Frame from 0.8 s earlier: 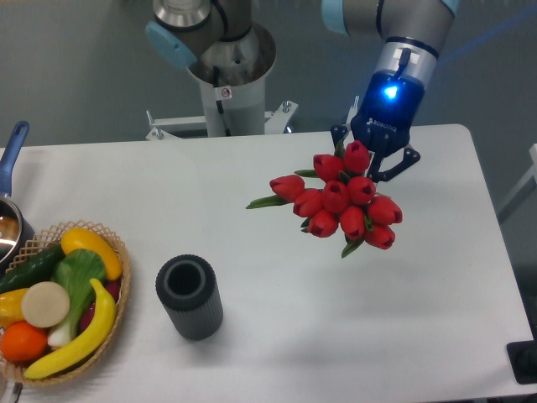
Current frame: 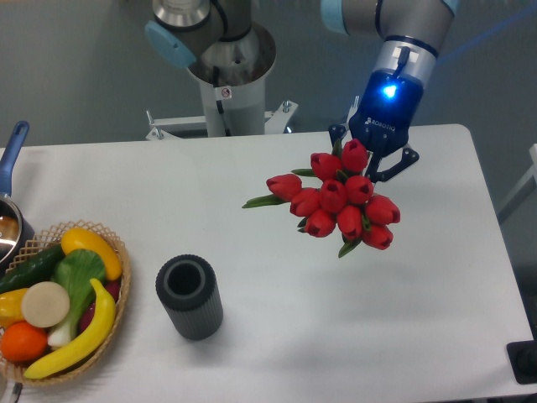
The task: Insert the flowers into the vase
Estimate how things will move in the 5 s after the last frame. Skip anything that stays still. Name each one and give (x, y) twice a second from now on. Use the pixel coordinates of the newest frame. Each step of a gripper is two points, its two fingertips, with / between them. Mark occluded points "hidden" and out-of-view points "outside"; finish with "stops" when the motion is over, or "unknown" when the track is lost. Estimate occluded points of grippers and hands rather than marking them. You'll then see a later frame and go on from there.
red tulip bouquet: (336, 198) (301, 190) (221, 163) (182, 183) (143, 202) (128, 223) (145, 244) (158, 262) (159, 269) (158, 274) (156, 272)
gripper: (357, 203)/(346, 199) (326, 209)/(316, 204) (251, 208)/(242, 201) (175, 225)/(169, 216) (149, 244)/(143, 235) (156, 258)/(150, 248) (169, 265)/(163, 255) (176, 281)/(171, 271) (178, 286)/(172, 276) (183, 292)/(170, 268) (189, 294)/(169, 259)

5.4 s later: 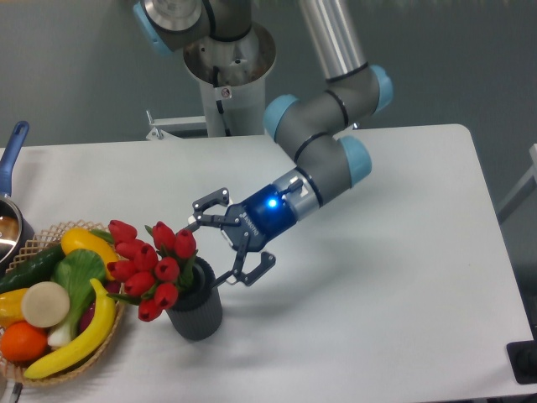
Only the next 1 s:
gripper: (209, 284)/(179, 238) (253, 258)/(218, 221) (348, 213)/(302, 192)

